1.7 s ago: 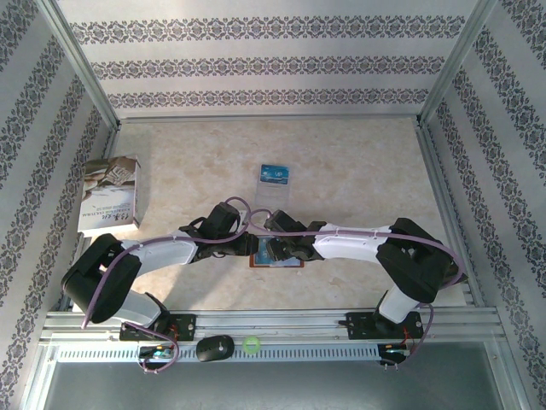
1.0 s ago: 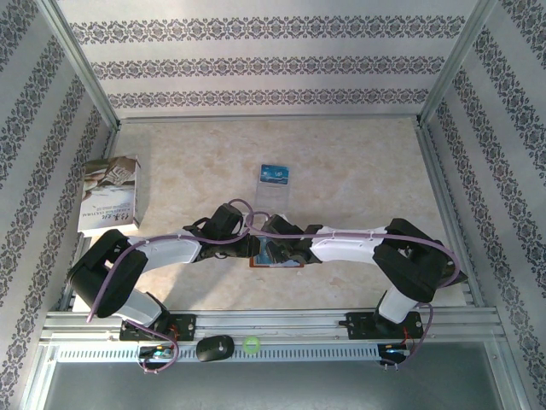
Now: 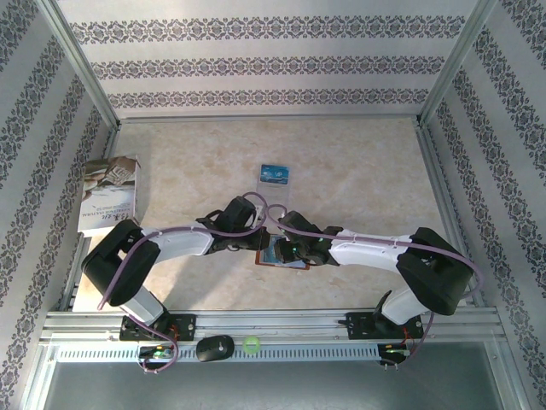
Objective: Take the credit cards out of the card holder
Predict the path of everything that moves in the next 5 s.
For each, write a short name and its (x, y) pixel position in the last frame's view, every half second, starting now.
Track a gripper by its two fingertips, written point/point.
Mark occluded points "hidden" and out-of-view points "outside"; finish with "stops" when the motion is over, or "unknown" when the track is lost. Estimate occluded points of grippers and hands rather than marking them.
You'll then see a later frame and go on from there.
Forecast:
blue VIP credit card: (271, 250) (271, 250) (271, 250) (271, 250) (278, 251) stops
robot's right gripper: (279, 251)/(284, 250) (279, 250)/(285, 250) (278, 251)/(282, 251) (278, 250)/(279, 251) (287, 252)/(288, 252) (296, 250)/(296, 250) (294, 250)/(294, 250) (289, 249)/(290, 249) (292, 244)/(301, 245) (288, 254)/(294, 254) (286, 257)/(292, 257)

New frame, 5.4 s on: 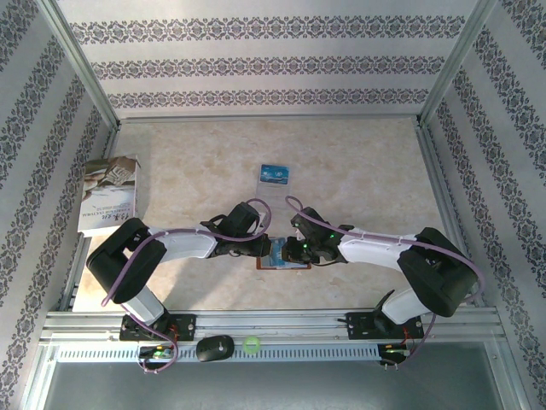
brown leather card holder: (284, 254) (284, 254) (284, 254) (287, 255) (293, 257) (292, 257) (293, 252) (295, 247) (294, 250) (296, 254) (297, 256)
blue VIP credit card: (278, 253) (280, 253) (282, 253) (287, 254) (292, 255) (288, 255) (288, 251) (290, 246) (289, 249) (290, 252) (291, 254)
blue credit card: (270, 254) (270, 254) (270, 254) (273, 254) (279, 255) (278, 255) (279, 252) (281, 247) (280, 249) (282, 252) (284, 254)
robot's right gripper: (284, 257)/(286, 257) (280, 257)/(284, 258) (283, 257)/(283, 257) (294, 258)/(294, 258) (299, 260)/(299, 260) (289, 258)/(299, 259) (288, 245)/(296, 248) (295, 235)/(301, 241) (294, 244)/(296, 246) (293, 249)/(297, 251) (308, 240)/(316, 241)

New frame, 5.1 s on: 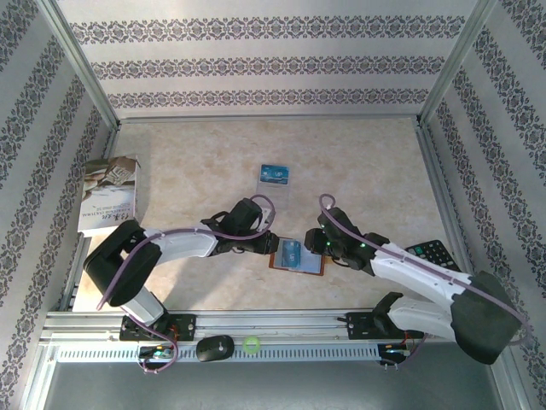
blue VIP credit card: (291, 254) (291, 254) (291, 254) (293, 254) (298, 254) (297, 254) (297, 254) (298, 254) (303, 254) (310, 257) (308, 263)
robot's left gripper: (273, 245)/(278, 246) (281, 244)/(286, 245) (280, 247)/(284, 248) stops
robot's right gripper: (308, 239)/(315, 240) (304, 240)/(313, 241) (306, 246)/(311, 246) (307, 244)/(307, 244) (315, 244)/(319, 245) (309, 243)/(315, 245) (303, 249)/(308, 251) (302, 251)/(305, 252) (313, 248)/(313, 248) (316, 247)/(316, 247) (310, 247)/(321, 248)

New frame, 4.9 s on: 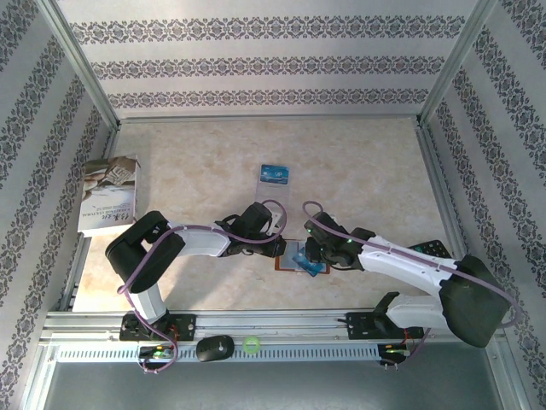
brown leather card holder: (303, 256) (297, 256) (292, 255) (292, 255) (293, 255) (293, 255) (293, 255) (293, 255) (299, 258) stops
blue VIP credit card: (308, 262) (302, 263) (295, 263) (296, 263) (297, 263) (297, 263) (297, 263) (299, 263) (308, 270) (311, 269) (305, 261)
blue credit card: (289, 255) (284, 255) (278, 255) (278, 255) (279, 255) (279, 255) (279, 254) (280, 254) (286, 257) stops
robot's left gripper: (283, 248)/(285, 249) (277, 247)/(280, 248) (269, 247)/(275, 248) (270, 253)/(276, 255) (270, 255)/(277, 256) (266, 253)/(273, 255) (264, 255)/(271, 256) (265, 254)/(272, 256) (267, 251)/(276, 253) (272, 244)/(280, 246) (261, 244)/(269, 246)
robot's right gripper: (311, 250)/(318, 250) (307, 258)/(319, 257) (296, 261)/(308, 258) (295, 267)/(310, 261) (294, 267)/(311, 260) (291, 270)/(311, 258) (293, 270)/(309, 260) (295, 270)/(310, 261) (304, 277)/(320, 269) (306, 276)/(322, 269) (302, 263)/(320, 258)

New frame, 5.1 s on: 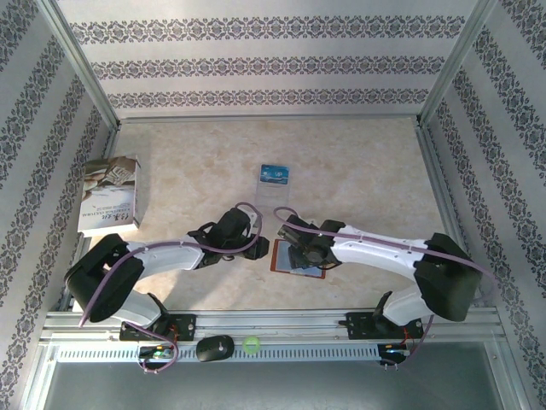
blue VIP credit card: (304, 259) (301, 257) (300, 256) (299, 256) (299, 256) (299, 256) (301, 254) (303, 251) (297, 228) (279, 177) (271, 160)
robot's left gripper: (259, 244)/(268, 247) (257, 246)/(266, 248) (290, 244)/(291, 244) (287, 252)/(288, 252) (287, 250)/(287, 250) (288, 251)/(288, 251) (288, 251)/(288, 251) (287, 251)/(288, 251) (276, 237)/(286, 240) (234, 227)/(257, 227) (220, 228)/(244, 225)
robot's right gripper: (298, 259)/(316, 256) (288, 255)/(312, 253) (305, 254)/(316, 254) (305, 253)/(314, 253) (305, 253)/(314, 253) (304, 253)/(313, 254) (301, 253)/(307, 253) (305, 248)/(306, 248) (304, 234)/(304, 234) (279, 169)/(279, 169) (273, 158)/(273, 158)

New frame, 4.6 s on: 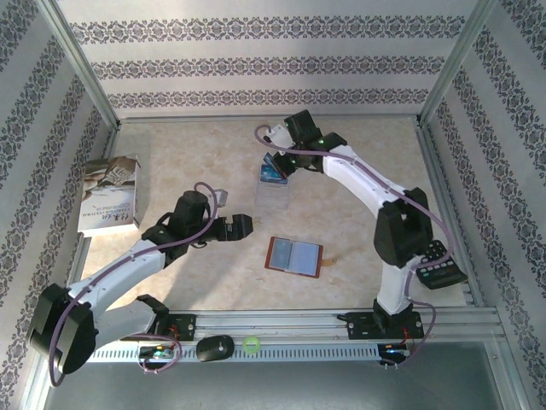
brown leather card holder: (294, 257) (294, 257) (294, 257) (294, 257) (294, 257) (294, 257) (294, 257) (290, 257) (287, 256) (282, 257) (277, 258)
blue credit card: (281, 255) (281, 255) (281, 255) (281, 255) (281, 255) (281, 255) (281, 255) hidden hidden hidden (264, 256)
robot's left gripper: (230, 225)/(253, 225) (220, 229)/(244, 226) (217, 230)/(241, 225) (217, 231)/(241, 226) (219, 231)/(242, 226) (220, 231)/(242, 226) (220, 236)/(240, 232) (223, 237)/(241, 234) (236, 241)/(249, 240) (257, 252)/(259, 252) (266, 254)/(266, 254)
robot's right gripper: (276, 164)/(276, 164) (272, 156)/(272, 156) (275, 167)/(275, 167) (276, 166)/(276, 166) (272, 167)/(276, 157) (264, 174)/(277, 169) (270, 254)/(281, 247) (273, 260)/(280, 255) (270, 260)/(270, 260) stops

